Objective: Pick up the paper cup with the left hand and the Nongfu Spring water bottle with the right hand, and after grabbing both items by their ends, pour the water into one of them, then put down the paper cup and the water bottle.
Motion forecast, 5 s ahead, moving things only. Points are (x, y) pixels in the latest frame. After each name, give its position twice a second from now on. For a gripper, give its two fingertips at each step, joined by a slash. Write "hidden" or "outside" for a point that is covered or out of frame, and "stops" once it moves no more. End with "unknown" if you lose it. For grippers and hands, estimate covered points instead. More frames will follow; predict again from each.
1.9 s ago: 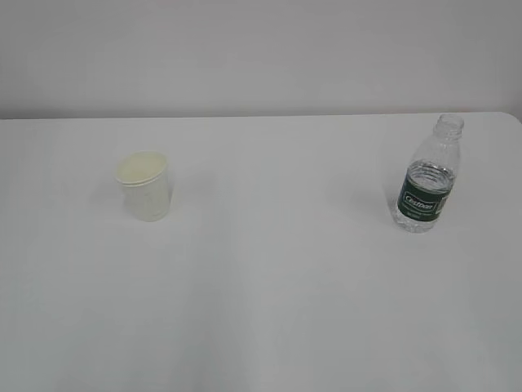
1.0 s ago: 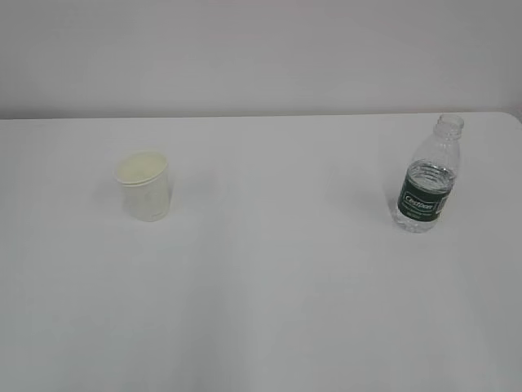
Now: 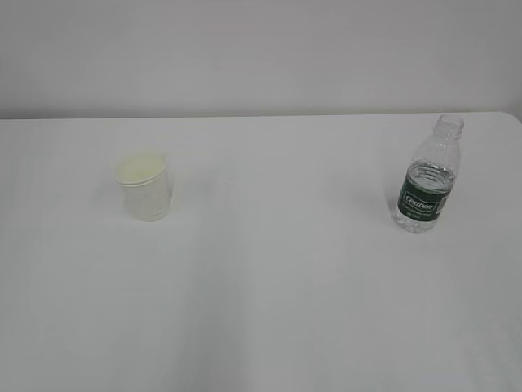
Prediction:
robot's left gripper: outside outside outside outside outside outside outside outside outside outside/(23, 106) outside/(32, 155)
robot's right gripper: outside outside outside outside outside outside outside outside (497, 127)/outside (486, 177)/outside (457, 230)/(501, 224)

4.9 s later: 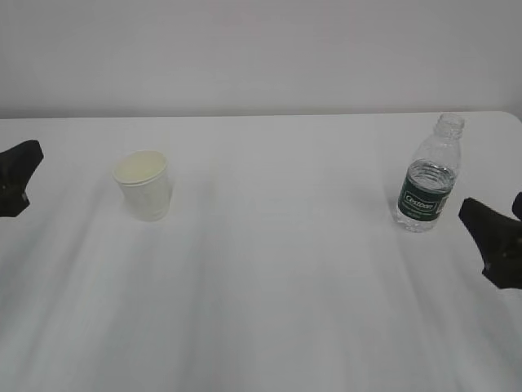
robot's left gripper: outside/(32, 147) (26, 205)/(61, 209) (45, 221)/(78, 227) (46, 221)/(79, 227) (50, 221)/(82, 229) stops
robot's right gripper: (465, 207)/(511, 201) (446, 262)/(488, 256) (446, 263)/(488, 254) (435, 241)/(476, 233) (421, 235)/(463, 229) (418, 209)/(466, 204) (412, 206)/(458, 202) (403, 199)/(447, 196) (396, 186)/(438, 184) (397, 181)/(433, 180) (397, 182)/(422, 181)

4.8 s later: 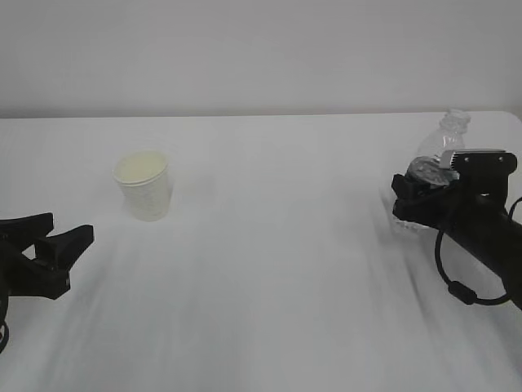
clear water bottle with green label: (431, 173) (428, 172) (424, 171) (435, 164) (454, 151) (470, 146) stops
robot's left gripper: (52, 222)/(85, 230) (54, 222)/(86, 231) (54, 222)/(86, 231) (55, 222)/(87, 231) (60, 222)/(91, 231) (62, 218)/(93, 228) (62, 209)/(105, 224) (79, 205)/(121, 217) (99, 204)/(137, 214) (110, 195)/(146, 205) (119, 188)/(154, 197)
robot's right gripper: (396, 182)/(424, 180) (397, 183)/(421, 180) (394, 185)/(418, 180) (399, 182)/(424, 176) (416, 164)/(444, 157) (428, 160)/(457, 153) stops

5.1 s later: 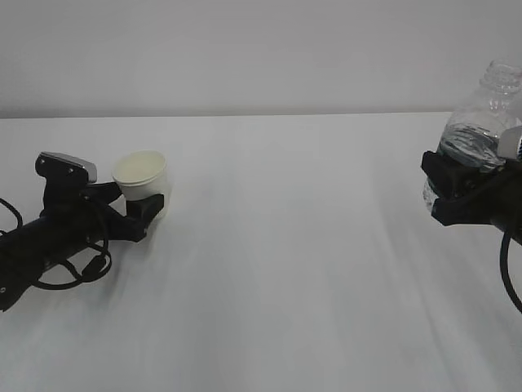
white paper cup: (144, 186) (142, 183) (143, 182) (144, 181) (157, 186) (179, 193) (219, 207) (262, 222) (292, 235) (306, 246) (326, 258)
clear water bottle with green label: (471, 144) (471, 144) (471, 144) (471, 144) (471, 144) (475, 142) (474, 144) (472, 147) (473, 152) (493, 152) (500, 143)
robot's left gripper: (122, 188)/(156, 197) (127, 179)/(160, 188) (130, 172)/(162, 181) (139, 175)/(162, 183) (156, 180)/(175, 189) (183, 181)/(199, 195) (230, 209)/(242, 227) (284, 212)/(296, 234) (296, 221)/(308, 244) (310, 233)/(322, 259) (329, 244)/(342, 271)
robot's right gripper: (426, 159)/(456, 151) (426, 159)/(456, 151) (426, 159)/(456, 151) (426, 159)/(456, 151) (427, 159)/(457, 150) (432, 157)/(462, 149) (432, 158)/(462, 149) (432, 158)/(462, 148) (428, 175)/(457, 164) (451, 170)/(483, 157) (456, 169)/(489, 156)

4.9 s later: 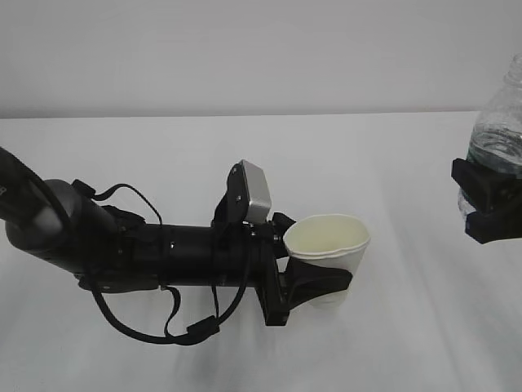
white paper cup: (326, 259) (323, 254) (340, 256) (362, 263) (367, 265) (367, 264) (366, 258) (366, 256) (366, 259) (371, 263) (373, 264)
clear water bottle with green label: (499, 145) (501, 137) (503, 141) (499, 149) (493, 153) (486, 157) (480, 162) (475, 166) (472, 173) (471, 177) (470, 179)
robot's left gripper: (330, 243)/(343, 270) (324, 241)/(338, 266) (338, 234)/(352, 262) (368, 249)/(383, 280) (368, 248)/(383, 278) (368, 248)/(383, 278) (367, 246)/(383, 275) (365, 240)/(382, 268) (366, 242)/(382, 271) (371, 246)/(386, 277) (374, 246)/(389, 277)
robot's right gripper: (456, 167)/(489, 154) (456, 160)/(489, 146) (465, 162)/(499, 145) (466, 172)/(497, 149) (468, 174)/(496, 146) (470, 176)/(494, 145) (466, 185)/(486, 153) (463, 178)/(482, 145) (460, 180)/(475, 146) stops

